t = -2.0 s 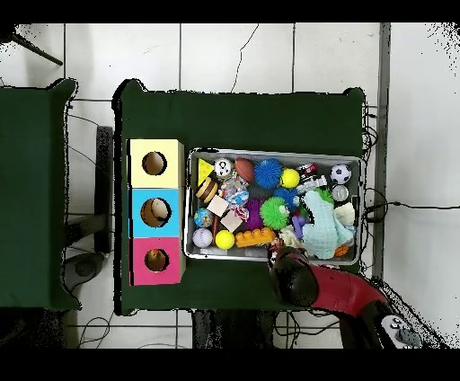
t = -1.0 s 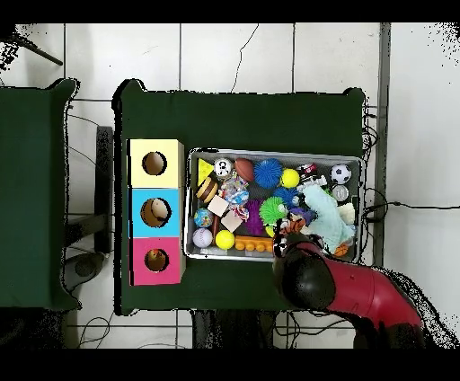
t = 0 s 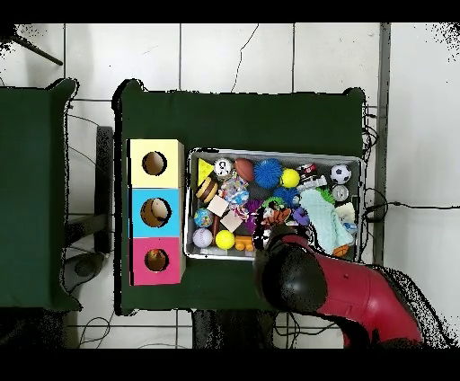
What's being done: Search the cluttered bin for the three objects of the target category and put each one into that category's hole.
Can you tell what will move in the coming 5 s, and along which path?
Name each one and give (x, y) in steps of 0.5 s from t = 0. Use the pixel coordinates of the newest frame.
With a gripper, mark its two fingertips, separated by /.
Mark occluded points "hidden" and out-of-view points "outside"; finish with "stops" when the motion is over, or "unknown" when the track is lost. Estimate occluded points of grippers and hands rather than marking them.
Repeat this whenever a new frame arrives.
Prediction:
striped plush tiger: (273, 218) (226, 230) (184, 251) (185, 267) (189, 272) (180, 272) (172, 272) (170, 273) (167, 273) (164, 273) (162, 270)
gripper: (282, 222)/(282, 222) (236, 232)/(236, 232) (191, 256)/(191, 256) (193, 270)/(193, 270) (198, 278)/(198, 278) (190, 275)/(190, 275) (181, 276)/(181, 276) (178, 277)/(178, 277) (177, 278)/(177, 278) (172, 276)/(172, 276) (169, 274)/(170, 274)

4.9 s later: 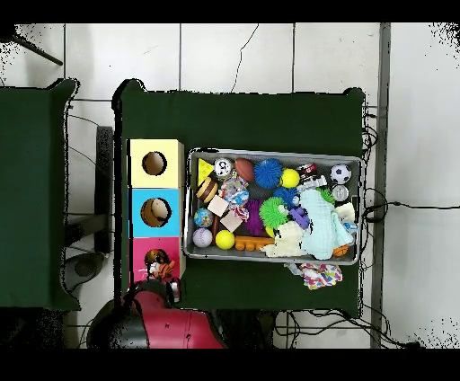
striped plush tiger: (161, 270) (166, 271) (167, 270) (163, 267) (161, 264) (163, 263) (163, 263) (160, 261) (153, 257) (155, 255) (160, 254)
gripper: (169, 274)/(169, 274) (173, 275)/(174, 275) (175, 275)/(175, 275) (169, 272)/(169, 272) (167, 268)/(167, 268) (172, 269)/(172, 269) (175, 269)/(175, 269) (167, 267)/(167, 267) (157, 261)/(157, 261) (161, 260)/(161, 260) (168, 260)/(168, 260)

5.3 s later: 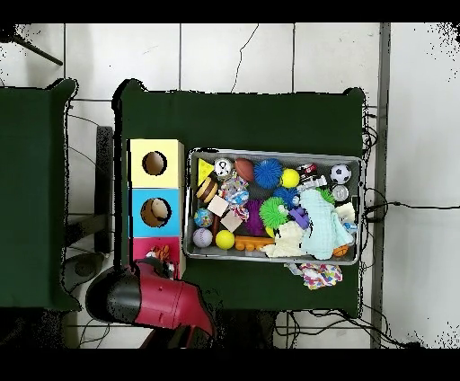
gripper: (168, 260)/(168, 260) (168, 260)/(168, 260) (168, 260)/(168, 260) (156, 260)/(169, 260) (156, 260)/(170, 259) (156, 260)/(170, 260) (156, 260)/(170, 260) (160, 261)/(175, 261) (164, 253)/(179, 254) (176, 252)/(192, 254) (183, 266)/(198, 267)

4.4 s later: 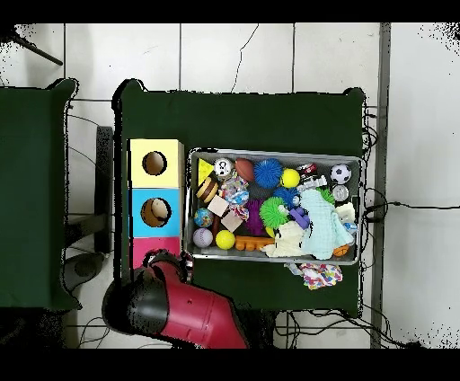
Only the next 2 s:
gripper: (174, 250)/(189, 252) (182, 263)/(198, 265) (190, 264)/(206, 266) (221, 268)/(237, 271) (256, 252)/(273, 257)

